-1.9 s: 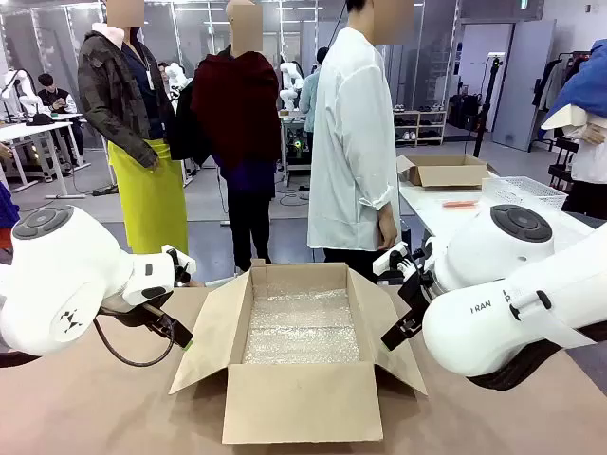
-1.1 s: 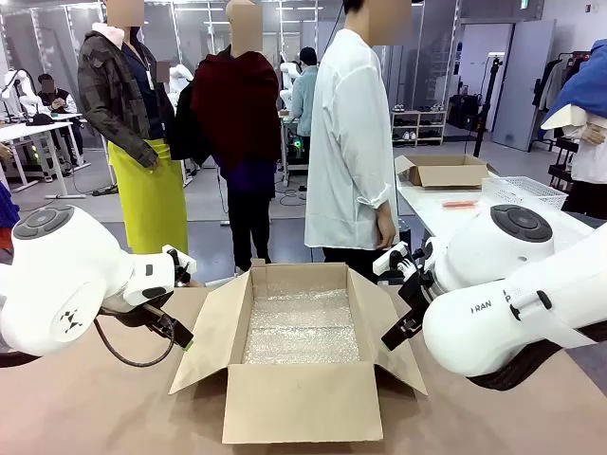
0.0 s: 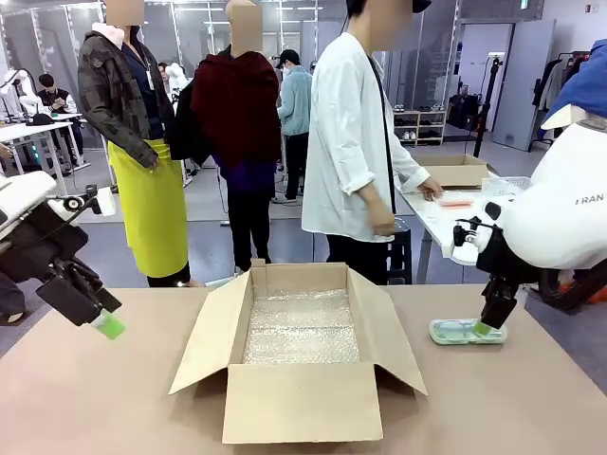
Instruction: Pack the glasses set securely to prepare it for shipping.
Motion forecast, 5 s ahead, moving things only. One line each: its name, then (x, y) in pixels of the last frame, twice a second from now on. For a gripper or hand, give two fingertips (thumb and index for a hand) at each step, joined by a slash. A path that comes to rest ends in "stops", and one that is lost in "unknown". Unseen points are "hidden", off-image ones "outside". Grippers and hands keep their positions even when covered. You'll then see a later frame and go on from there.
green glasses case: (468, 332) (468, 332) (468, 332) (468, 332) (468, 332) (468, 332) (467, 330) (442, 312) (410, 289) (379, 267) (348, 276)
pink glasses case: (456, 202) hidden hidden hidden hidden (421, 155) (423, 158) hidden hidden hidden hidden
hand on the left: (398, 227)/(392, 236) (511, 182)/(514, 191) outside outside (468, 136)/(466, 145) (435, 141)/(438, 150) (426, 144)/(431, 153) outside outside outside outside
hand on the right: (429, 198)/(441, 196) outside outside outside outside (415, 152)/(420, 162) (412, 153)/(417, 164) outside outside outside outside
robot's right gripper: (488, 299)/(480, 330) (486, 297)/(487, 329) (479, 302)/(498, 331) (471, 310)/(486, 337) (466, 316)/(482, 342) (462, 324)/(477, 349) (465, 332)/(473, 347) (467, 312)/(477, 329) (465, 269)/(473, 285) (382, 261)/(384, 277) (321, 277)/(320, 293)

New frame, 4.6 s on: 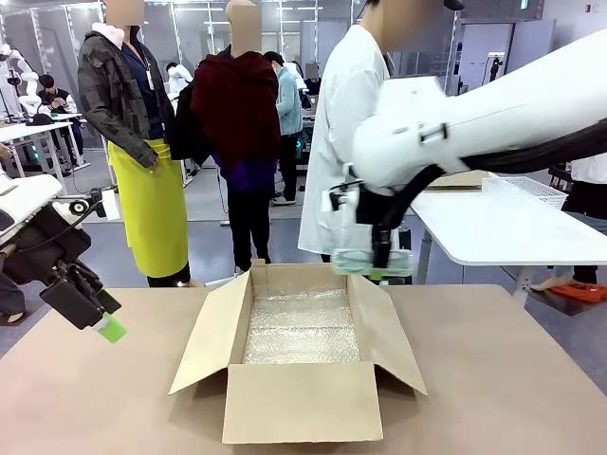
green glasses case: (373, 263) (342, 279) (311, 295) (294, 306) (296, 309) stops
hand on the left: outside outside outside (415, 158)/(418, 166) (393, 170)/(396, 179) (371, 181)/(374, 191) (375, 180)/(377, 191) (376, 185)/(379, 196) outside (388, 193)/(390, 207) (390, 182)/(388, 202)
robot's right gripper: (365, 263)/(366, 279) (314, 281)/(313, 297) (298, 301)/(297, 317) (296, 303)/(295, 319) (301, 301)/(299, 321) (298, 298)/(296, 320) (299, 300)/(297, 322) (299, 300)/(297, 322) (307, 278)/(303, 299) (357, 251)/(343, 272) (430, 284)/(400, 300)

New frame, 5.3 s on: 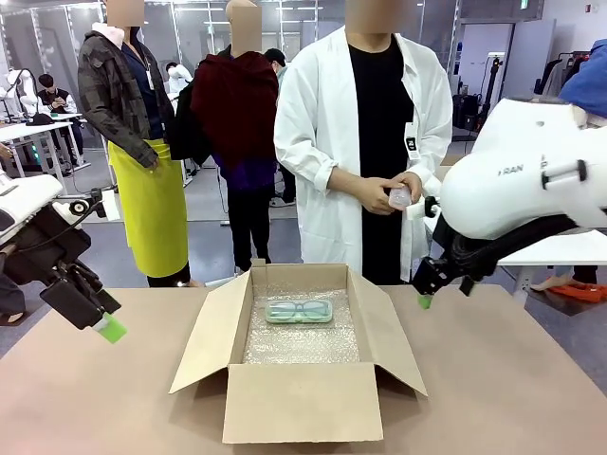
pink glasses case: (399, 196) (411, 196) (430, 192) (430, 191) (420, 191) (405, 195) (397, 198) stops
hand on the left: (402, 184)/(394, 209) (416, 186)/(408, 207) (427, 182)/(425, 203) (426, 179)/(425, 201) (418, 178)/(416, 201) (407, 182)/(402, 205) (400, 185)/(394, 208) stops
hand on the right: (396, 182)/(410, 203) (407, 184)/(416, 209) (423, 182)/(429, 207) (421, 180)/(428, 206) (411, 180)/(419, 206) (397, 182)/(406, 209) (390, 185)/(400, 211) stops
robot's right gripper: (463, 294)/(424, 304) (495, 305)/(447, 311) stops

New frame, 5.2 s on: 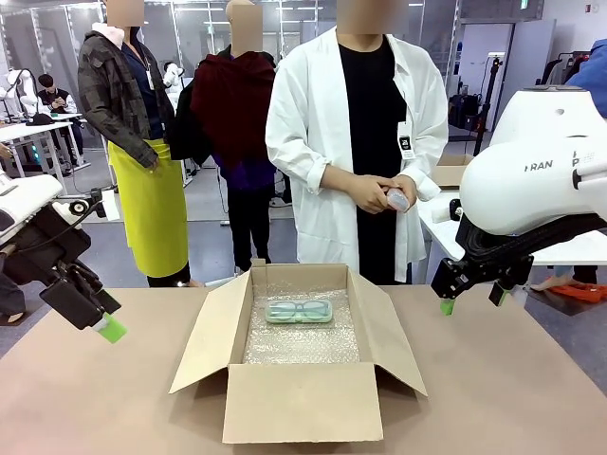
pink glasses case: (396, 199) (395, 202) (395, 204) (394, 207) (383, 206) (384, 206) (385, 206) (381, 210) (377, 218) (420, 247) (457, 298)
hand on the left: (397, 185)/(390, 208) (397, 187)/(389, 210) (396, 190)/(388, 213) (396, 192)/(387, 215) (387, 192)/(377, 215) (388, 193)/(377, 216) (388, 194)/(377, 216) (384, 197)/(373, 219) (377, 203)/(366, 223) (313, 246)/(305, 255) (285, 251)/(280, 260)
hand on the right: (389, 185)/(399, 210) (387, 187)/(399, 213) (386, 190)/(398, 215) (384, 192)/(397, 217) (379, 191)/(390, 217) (380, 191)/(391, 218) (380, 191)/(391, 218) (377, 195)/(389, 222) (375, 202)/(386, 229) (405, 235)/(428, 251) (435, 286)/(465, 295)

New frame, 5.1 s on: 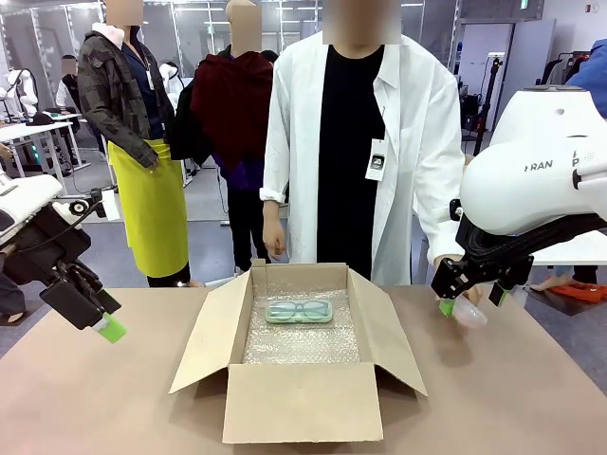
pink glasses case: (464, 309) (457, 329) (457, 329) (457, 329) (457, 329) (458, 329) (459, 330) (460, 330) (453, 310) (446, 290) (401, 277)
hand on the left: (282, 249)/(278, 260) (268, 249)/(263, 259) (275, 261)/(267, 272) (317, 261)/(309, 271) (366, 257)/(359, 267) (406, 242)/(400, 253) (439, 219)/(435, 232) (471, 196)/(469, 210) (474, 209)/(470, 222) (476, 222)/(471, 233) (473, 226)/(464, 236)
hand on the right: (441, 297)/(471, 305) (432, 304)/(469, 318) outside outside (420, 219)/(437, 219) outside outside outside outside outside outside
robot's right gripper: (494, 304)/(447, 311) (494, 304)/(447, 311) (498, 300)/(450, 305) (500, 297)/(452, 298) (489, 311)/(446, 310) (481, 322)/(441, 320) (476, 329)/(438, 326) (464, 330)/(443, 328) (472, 317)/(445, 315) (463, 283)/(438, 290) (382, 270)/(369, 285)

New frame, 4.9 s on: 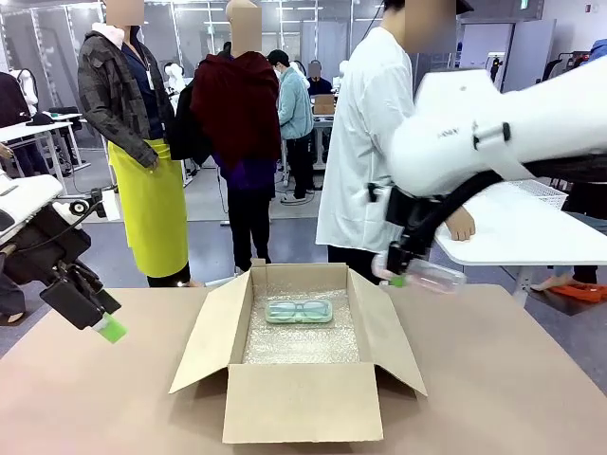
pink glasses case: (419, 273) (327, 295) (308, 306) (307, 309) (302, 314) (303, 329) (302, 338) stops
hand on the left: (473, 228)/(465, 239) (469, 217)/(461, 226) (466, 222)/(455, 230) (470, 214)/(460, 222) outside (463, 110)/(465, 118) (472, 110)/(472, 118) outside outside outside outside
robot's right gripper: (406, 270)/(390, 284) (315, 298)/(308, 316) (300, 304)/(293, 322) (299, 307)/(293, 325) (290, 313)/(290, 332) (292, 329)/(293, 346) (291, 325)/(291, 350) (290, 325)/(290, 350) (291, 325)/(290, 350) (291, 325)/(291, 350) (299, 309)/(298, 335)

